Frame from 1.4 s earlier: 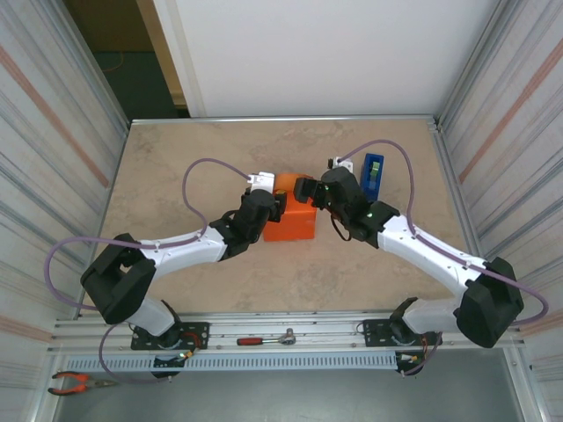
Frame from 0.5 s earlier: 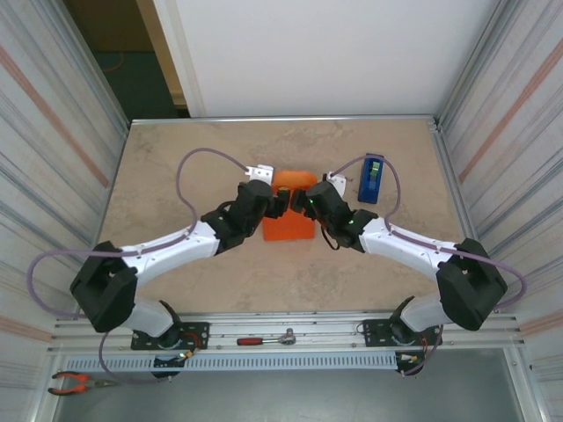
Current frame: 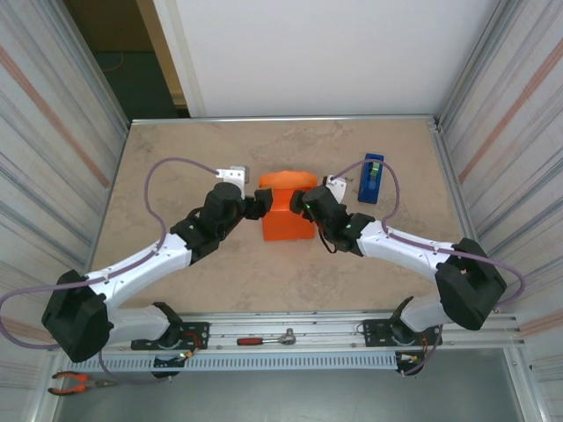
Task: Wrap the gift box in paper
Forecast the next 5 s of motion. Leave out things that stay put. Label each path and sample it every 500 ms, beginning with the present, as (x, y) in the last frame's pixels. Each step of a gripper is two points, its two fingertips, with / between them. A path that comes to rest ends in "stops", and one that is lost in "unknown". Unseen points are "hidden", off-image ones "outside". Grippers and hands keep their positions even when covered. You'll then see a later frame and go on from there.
robot's left gripper: (243, 187)/(267, 190) (254, 193)/(271, 196) (260, 194)/(266, 195) (261, 189)/(269, 190) (265, 187)/(266, 187) (261, 184)/(269, 186) (263, 171)/(273, 173) (272, 165)/(272, 166) (247, 142)/(269, 147) (247, 180)/(268, 184) (254, 185)/(275, 190)

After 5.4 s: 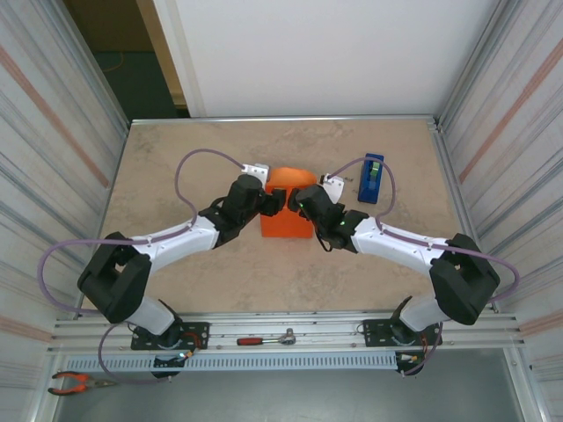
robot's right gripper: (298, 195)/(326, 204) (332, 194)/(360, 207) (342, 201)/(346, 205) (322, 190)/(322, 190) (314, 186)/(314, 186) (312, 185)/(312, 185) (311, 184)/(311, 184) (304, 190)/(304, 190) (301, 192)/(301, 192) (290, 200)/(290, 200) (288, 203)/(288, 203)

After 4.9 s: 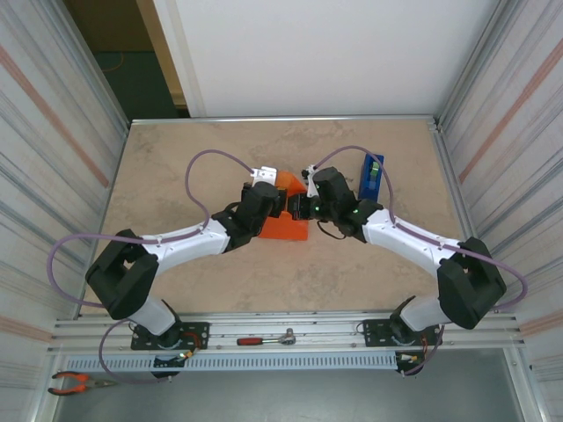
robot's left gripper: (259, 185)/(279, 189) (259, 185)/(279, 190) (259, 185)/(279, 190) (259, 185)/(279, 190) (257, 186)/(278, 190) (253, 189)/(273, 193) (230, 172)/(251, 172) (218, 188)/(229, 185) (229, 194)/(237, 192) (240, 187)/(248, 186) (253, 192)/(259, 191)
robot's right gripper: (288, 202)/(288, 202) (314, 184)/(314, 184) (314, 191)/(314, 191) (298, 192)/(298, 192) (294, 195)/(294, 195) (289, 200)/(289, 200) stops

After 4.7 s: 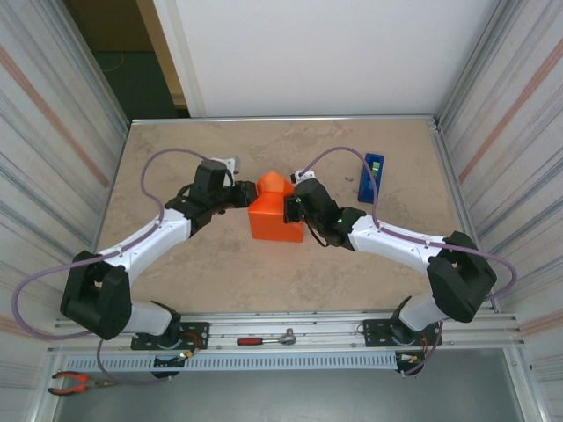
robot's left gripper: (248, 190)/(255, 189) (254, 192)/(259, 192) (259, 186)/(264, 186) (266, 195)/(271, 195) (268, 195)/(273, 196) (269, 196)/(277, 196) (270, 196)/(282, 198) stops
robot's right gripper: (287, 200)/(287, 200) (287, 200)/(287, 200) (287, 200)/(287, 200) (287, 200)/(287, 200) (287, 198)/(287, 198) (288, 200)/(288, 200) (288, 200)/(288, 200) (292, 198)/(292, 198) (304, 196)/(304, 196) (300, 167)/(300, 167) (280, 182)/(280, 182)

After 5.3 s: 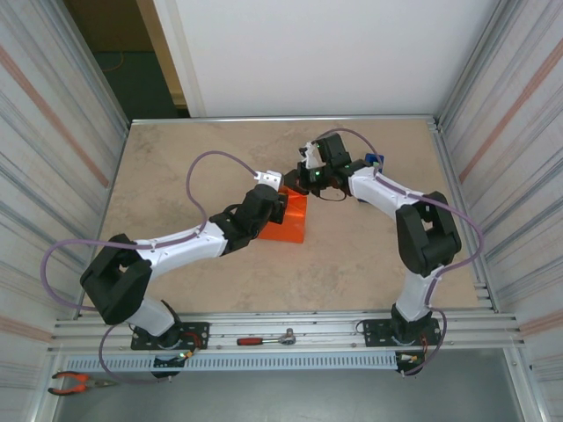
robot's left gripper: (272, 195)/(282, 199) (272, 195)/(282, 198) (272, 195)/(282, 198) (267, 193)/(280, 196) (261, 171)/(268, 171) (271, 185)/(274, 186) (270, 192)/(273, 192) (271, 194)/(274, 195) (276, 204)/(279, 206) stops
robot's right gripper: (281, 186)/(281, 186) (285, 190)/(285, 190) (288, 192)/(288, 192) (289, 194)/(289, 194) (289, 193)/(289, 193) (289, 193)/(289, 193) (289, 194)/(289, 194) (289, 195)/(289, 195) (288, 195)/(288, 195) (290, 195)/(290, 195) (285, 204)/(285, 204)

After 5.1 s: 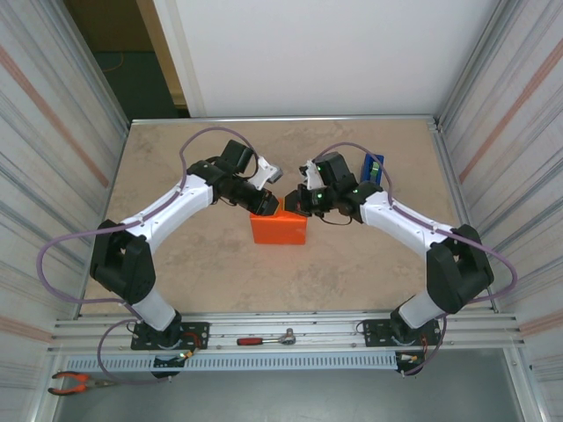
robot's left gripper: (275, 208)/(278, 210) (248, 191)/(251, 191) (253, 200)/(253, 200) (254, 207)/(254, 207) (258, 211)/(258, 211) (259, 211)/(259, 211) (276, 194)/(276, 194) (279, 204)/(279, 204) (278, 213)/(278, 213) (276, 208)/(276, 208) (279, 198)/(279, 198)

